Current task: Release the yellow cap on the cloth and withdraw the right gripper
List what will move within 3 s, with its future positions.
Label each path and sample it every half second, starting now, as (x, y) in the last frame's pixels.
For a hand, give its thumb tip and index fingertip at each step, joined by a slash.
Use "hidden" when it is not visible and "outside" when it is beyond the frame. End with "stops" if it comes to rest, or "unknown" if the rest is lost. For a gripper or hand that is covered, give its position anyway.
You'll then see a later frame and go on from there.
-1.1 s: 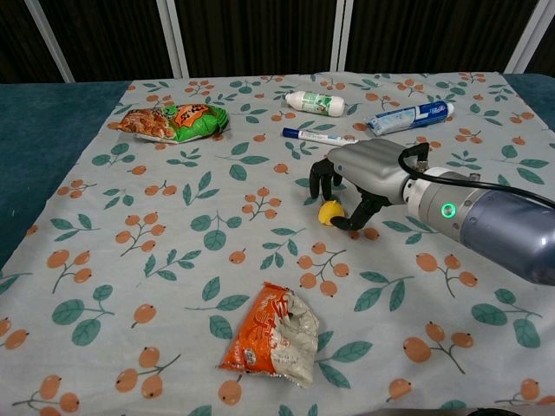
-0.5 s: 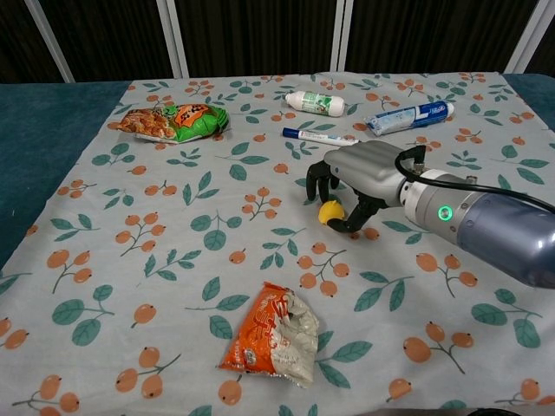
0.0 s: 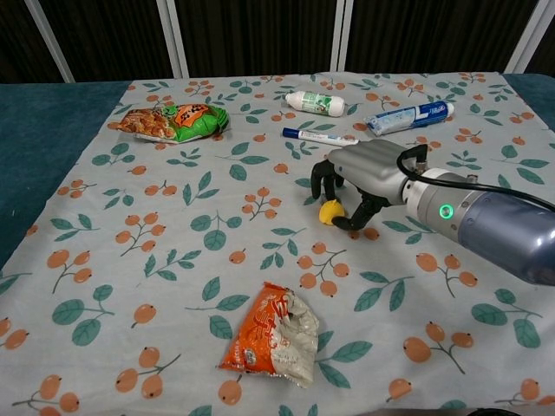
small yellow cap: (331, 213) (328, 214) (349, 165) (429, 146) (453, 173) (455, 185) (454, 193)
right robot hand: (334, 221)/(316, 197) (333, 225)/(318, 205) (354, 177)/(339, 156) (434, 158)/(417, 138) (459, 184)/(441, 165) (467, 196)/(440, 165) (481, 204)/(431, 140)

